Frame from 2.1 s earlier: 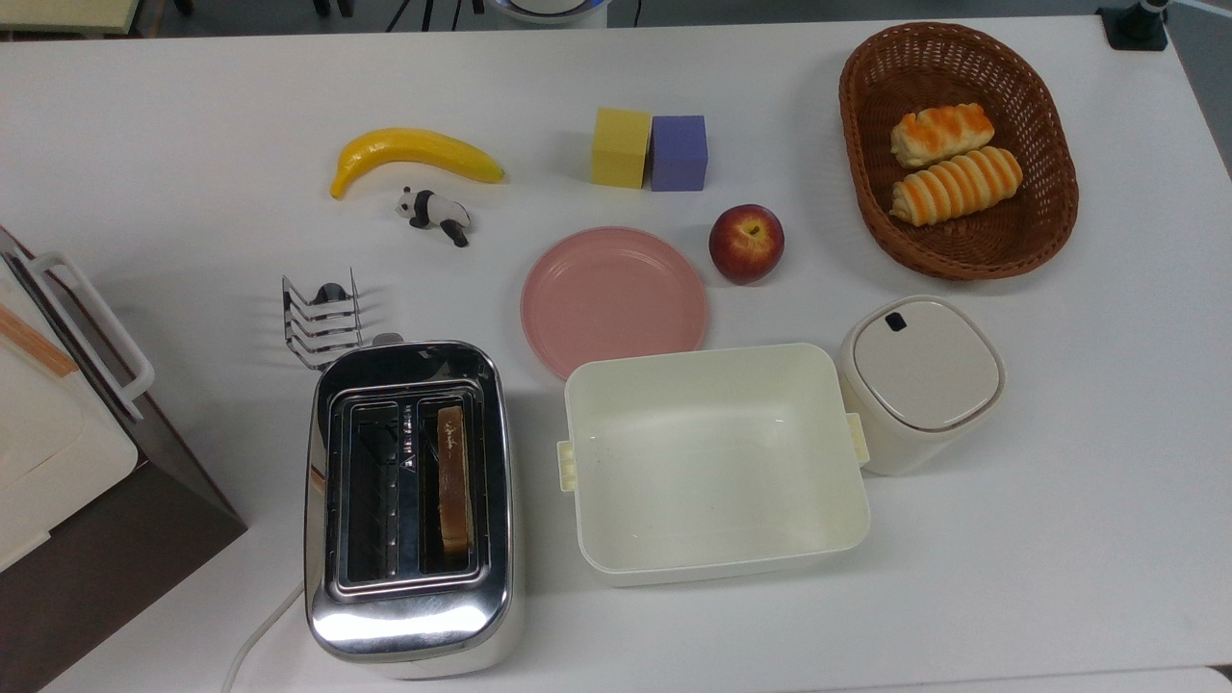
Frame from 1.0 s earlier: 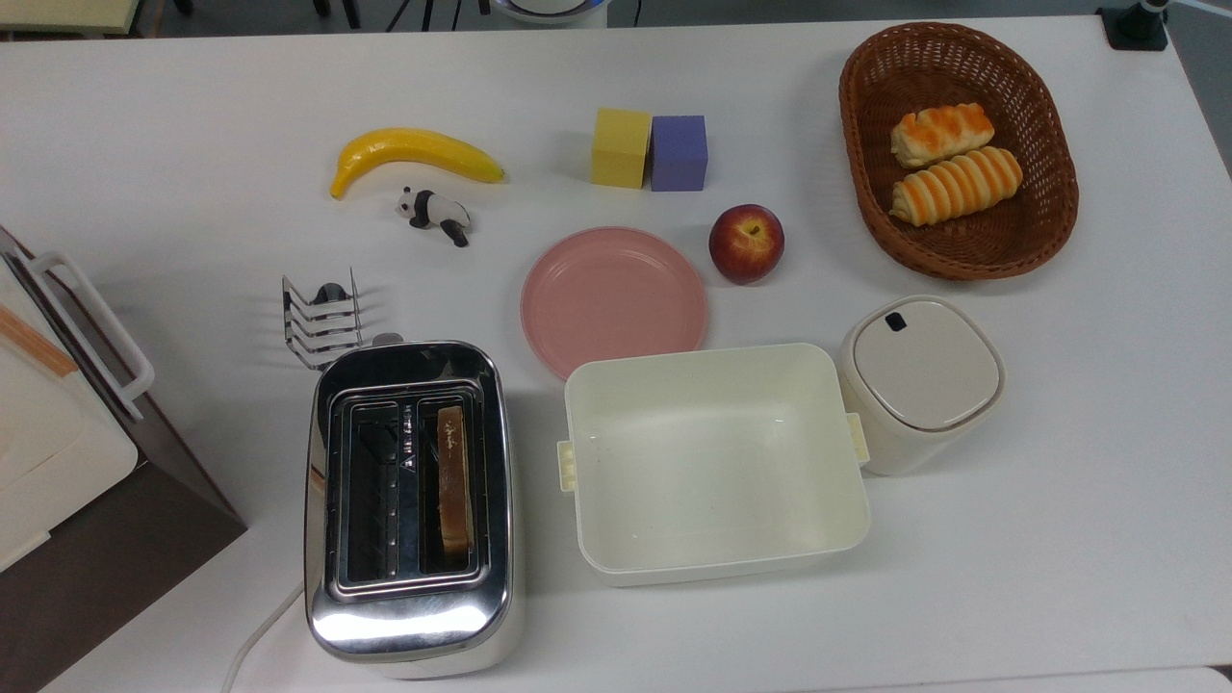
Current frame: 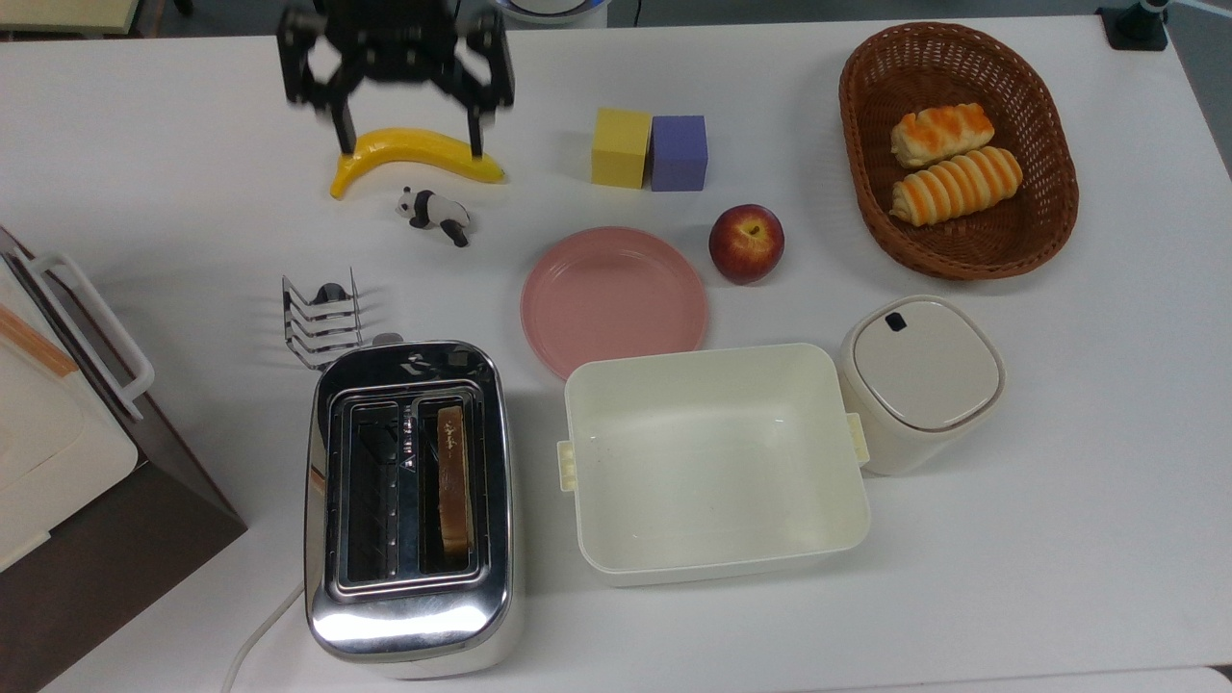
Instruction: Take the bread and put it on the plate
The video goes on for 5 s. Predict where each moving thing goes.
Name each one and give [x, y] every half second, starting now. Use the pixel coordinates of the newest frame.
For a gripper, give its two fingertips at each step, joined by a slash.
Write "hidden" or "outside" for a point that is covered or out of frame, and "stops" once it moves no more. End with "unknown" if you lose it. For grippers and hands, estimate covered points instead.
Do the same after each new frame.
gripper: [354, 157]/[471, 158] [326, 339]/[438, 342] [338, 415]/[451, 413] [338, 415]/[454, 413] [341, 390]/[456, 389] [380, 385]/[494, 380] [357, 403]/[473, 399] [352, 411]/[467, 407] [375, 428]/[491, 421] [404, 441]/[448, 439] [416, 442]/[430, 441]

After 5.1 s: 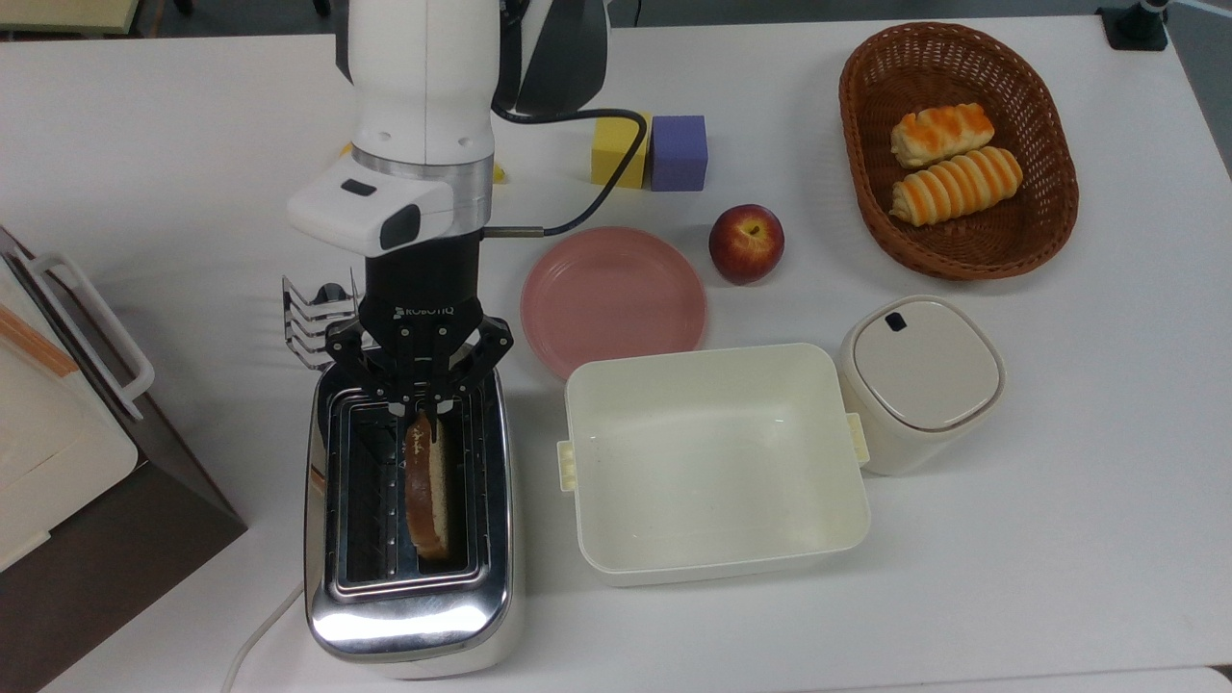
slice of brown bread: [431, 485] [420, 412] [446, 249] [519, 199] [554, 232] [549, 248] [558, 260] [570, 264] [606, 291] [634, 296] [637, 296]
gripper: [412, 441]/[426, 440] [403, 353]/[416, 353] [426, 189]/[439, 190] [505, 160]/[516, 160] [541, 192]/[551, 192] [535, 210]/[544, 209] [552, 223]/[561, 222] [563, 231]/[572, 230] [535, 233]/[596, 224] [510, 228]/[601, 217] [361, 123]/[478, 138]

